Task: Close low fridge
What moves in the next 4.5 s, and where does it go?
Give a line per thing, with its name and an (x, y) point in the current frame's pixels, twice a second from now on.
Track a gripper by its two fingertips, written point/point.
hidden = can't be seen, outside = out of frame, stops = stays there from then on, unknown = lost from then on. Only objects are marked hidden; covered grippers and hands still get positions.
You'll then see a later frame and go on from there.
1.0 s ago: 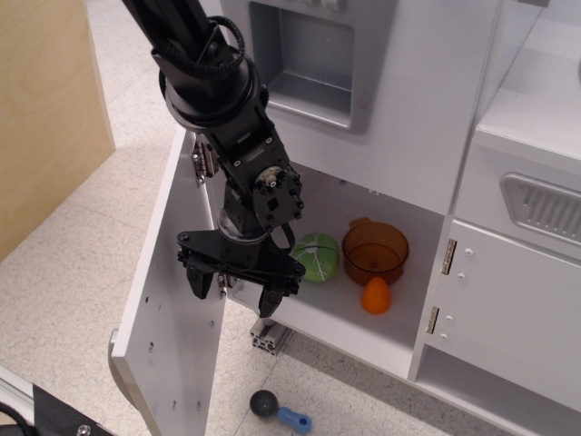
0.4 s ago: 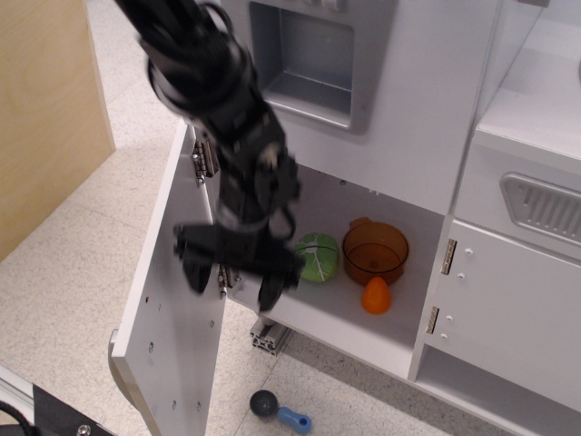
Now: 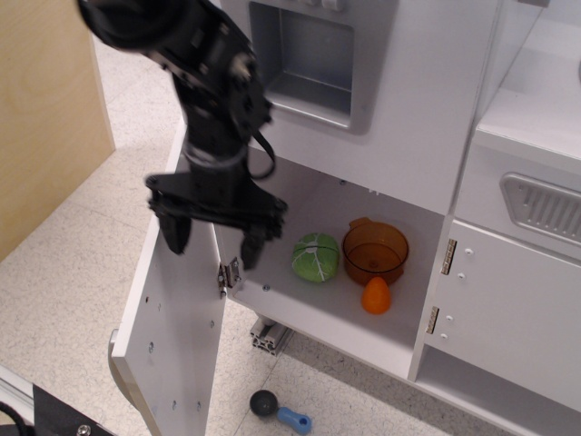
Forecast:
white fridge door with gray handle: (174, 320) (174, 320) (197, 316) (226, 312) (255, 307) (267, 305) (271, 302) (282, 296) (300, 278) (313, 261)
black robot gripper: (177, 253)/(248, 269) (126, 227)/(197, 241) (145, 234)/(218, 244) (181, 249)/(257, 255) (216, 264)/(296, 266) (196, 293)/(274, 299) (174, 318)/(248, 327) (208, 322)/(277, 327) (257, 319)/(321, 320) (287, 300)/(349, 297)

